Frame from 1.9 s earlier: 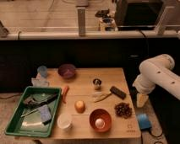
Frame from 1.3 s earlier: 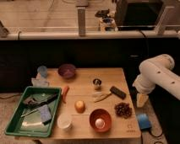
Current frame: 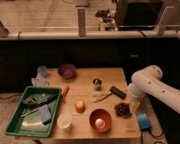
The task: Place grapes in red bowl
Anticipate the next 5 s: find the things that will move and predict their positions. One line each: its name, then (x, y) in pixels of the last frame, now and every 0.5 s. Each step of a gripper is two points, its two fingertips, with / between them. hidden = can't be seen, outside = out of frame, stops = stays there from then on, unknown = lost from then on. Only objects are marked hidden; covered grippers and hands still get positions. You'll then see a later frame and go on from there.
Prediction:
robot's right gripper: (131, 110)/(124, 90) (130, 112)/(122, 93) (128, 113)/(120, 94) (127, 114)/(119, 95) (125, 114)/(118, 95) (124, 114)/(117, 96) (123, 115)/(116, 97) (123, 115)/(115, 97) stops

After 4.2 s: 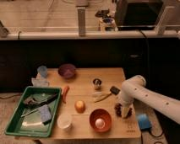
bunch of dark grapes: (123, 110) (123, 110) (123, 110) (123, 109) (122, 109) (122, 108) (122, 108) (123, 106) (124, 104) (124, 103) (123, 102)
robot's right gripper: (122, 115)/(115, 97) (121, 115)/(114, 98) (121, 114)/(114, 97) (120, 113)/(114, 98) (118, 111)/(114, 100) (117, 105)/(116, 104) (117, 104)/(117, 103) (118, 103)/(118, 101) (120, 104)/(117, 98) (122, 106)/(118, 93) (123, 106)/(118, 91)

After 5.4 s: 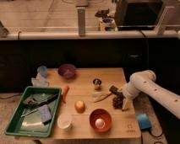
robot's right gripper: (123, 107)/(117, 89) (121, 107)/(115, 90) (119, 108)/(113, 91) (118, 108)/(112, 92) (117, 109)/(111, 92) (116, 109)/(111, 94) (116, 110)/(111, 94) (114, 106)/(112, 98) (113, 103)/(113, 101) (113, 102)/(113, 101) (114, 101)/(114, 100)

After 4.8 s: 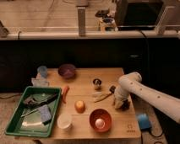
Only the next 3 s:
bunch of dark grapes: (122, 104) (123, 103) (124, 102) (125, 97) (125, 98) (126, 95) (127, 95)
robot's right gripper: (114, 102)/(113, 101) (115, 100)/(115, 99) (117, 98)/(116, 96) (118, 95)/(118, 93) (118, 96)/(117, 93) (120, 93)/(119, 90) (121, 93)/(120, 92)

